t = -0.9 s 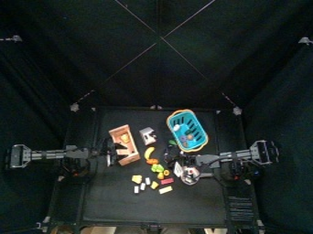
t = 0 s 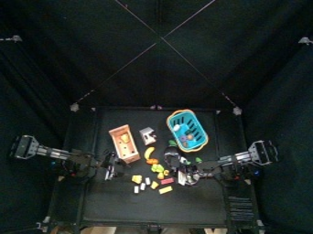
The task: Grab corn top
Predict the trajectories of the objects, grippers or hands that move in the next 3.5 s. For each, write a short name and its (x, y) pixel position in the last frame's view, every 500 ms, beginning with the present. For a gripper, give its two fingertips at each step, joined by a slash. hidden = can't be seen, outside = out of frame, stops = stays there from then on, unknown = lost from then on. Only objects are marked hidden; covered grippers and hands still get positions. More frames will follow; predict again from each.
robot's left gripper: (130, 166)/(127, 177) (138, 174)/(134, 185) (139, 176)/(136, 186) (137, 174)/(134, 185) stops
robot's right gripper: (169, 176)/(169, 174) (168, 179)/(169, 173) (165, 183)/(166, 173) (162, 183)/(164, 172) (159, 183)/(161, 173) (159, 182)/(161, 172) stops

